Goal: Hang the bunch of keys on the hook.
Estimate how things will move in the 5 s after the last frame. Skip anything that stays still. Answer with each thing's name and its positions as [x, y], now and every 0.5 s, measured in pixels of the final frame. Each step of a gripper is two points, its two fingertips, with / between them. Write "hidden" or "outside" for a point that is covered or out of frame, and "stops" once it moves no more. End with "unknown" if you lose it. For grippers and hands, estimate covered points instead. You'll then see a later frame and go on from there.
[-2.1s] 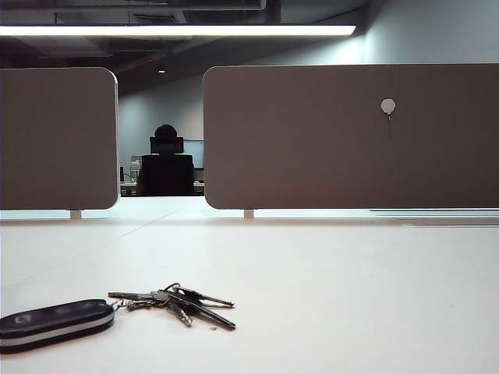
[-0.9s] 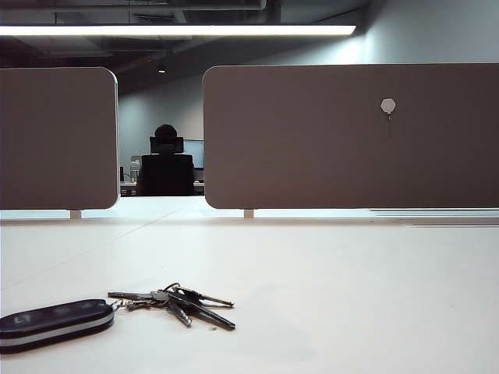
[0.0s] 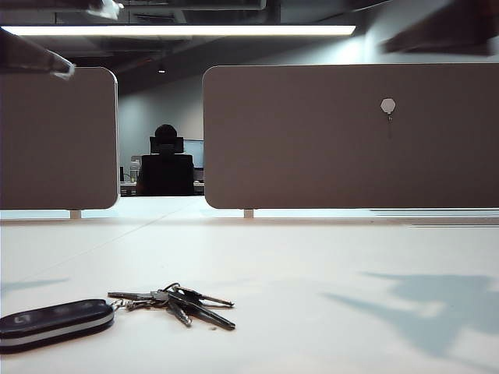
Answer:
bunch of keys with black fob: [105, 316] [105, 316] [105, 316] [105, 316] [107, 316] [116, 309] [146, 265] [194, 155] [312, 67] [381, 77] [384, 131]
robot's left gripper: [73, 65]/[102, 5] [44, 131]/[79, 100] [34, 138]/[71, 114] [28, 144]/[65, 122] [24, 149]/[60, 128] [17, 157]/[52, 137] [14, 159]/[49, 140] [14, 159]/[49, 140] [81, 24]/outside [160, 35]/[210, 11] [178, 71]/[228, 61]
robot's right gripper: [340, 5]/[379, 50] [213, 135]/[261, 159] [168, 235]/[221, 242] [163, 281]/[216, 275] [151, 298]/[204, 290] [169, 281]/[174, 281] [170, 243]/[175, 243] [192, 65]/[196, 68] outside [393, 46]/[395, 46] [385, 104]/[387, 104]

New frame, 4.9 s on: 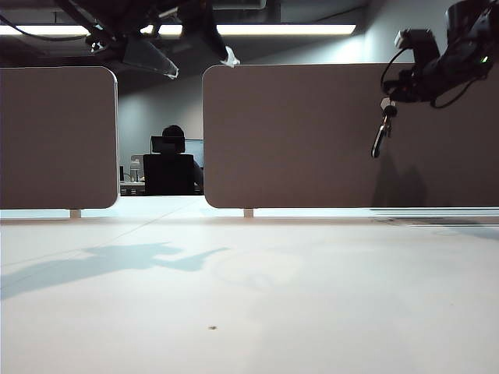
bunch of keys with black fob: [384, 129] [388, 143] [394, 152] [390, 154] stops
robot's left gripper: [180, 68]/[230, 55] [179, 78]/[229, 70] [179, 79]/[228, 72] [209, 16]/outside outside outside outside [11, 51]/[13, 48] [24, 143]/[27, 142] [18, 187]/[21, 185] [17, 186]/[20, 185]
robot's right gripper: [389, 97]/[391, 97] [396, 112]/[398, 112] [396, 120]/[408, 119] [396, 108]/[421, 106] [408, 4]/[409, 4] outside outside outside outside outside outside

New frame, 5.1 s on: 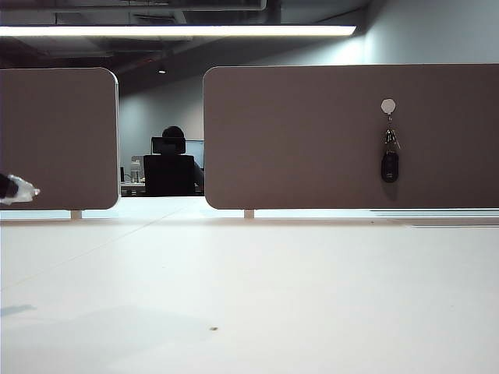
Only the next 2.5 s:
robot's left gripper: [16, 183]/[19, 181] outside outside stops

